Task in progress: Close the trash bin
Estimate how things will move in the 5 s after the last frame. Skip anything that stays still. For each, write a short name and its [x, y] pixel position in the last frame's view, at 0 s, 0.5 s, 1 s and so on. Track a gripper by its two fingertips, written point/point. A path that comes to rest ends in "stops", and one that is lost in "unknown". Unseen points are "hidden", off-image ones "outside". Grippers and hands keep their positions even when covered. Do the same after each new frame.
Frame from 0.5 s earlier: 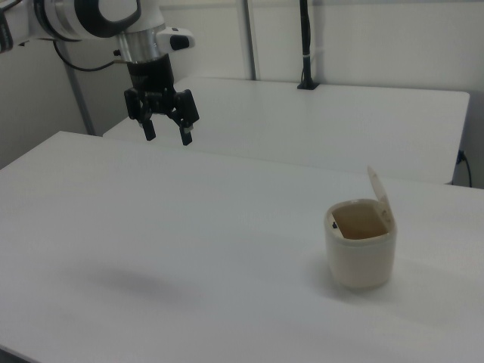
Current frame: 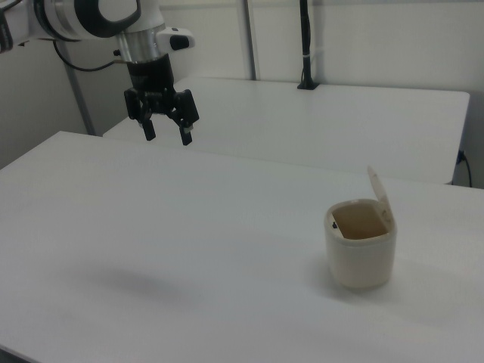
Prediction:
cream trash bin lid: [380, 198] [380, 198] [380, 198] [380, 198] [380, 198] [380, 198] [380, 198] [380, 198] [380, 199] [375, 202] [369, 206]
gripper: [188, 143]/[154, 140] [185, 146]/[159, 143] [172, 148]/[172, 148] [177, 146]/[177, 146] [214, 133]/[214, 133] [273, 112]/[272, 112] [317, 113]/[316, 113] [375, 137]/[374, 137] [404, 168]/[404, 167] [397, 175]/[397, 175] [372, 189]/[371, 189]

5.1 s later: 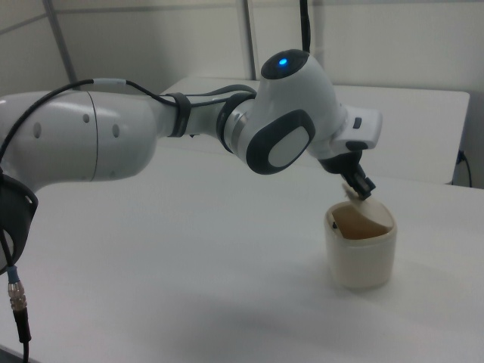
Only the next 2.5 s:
cream trash bin lid: [368, 207] [366, 211] [363, 215] [361, 219] stops
gripper: [368, 195]/[367, 195] [349, 216]/[349, 216] [350, 216]/[349, 216] [289, 169]/[289, 168] [199, 141]/[198, 141] [172, 147]/[172, 147]

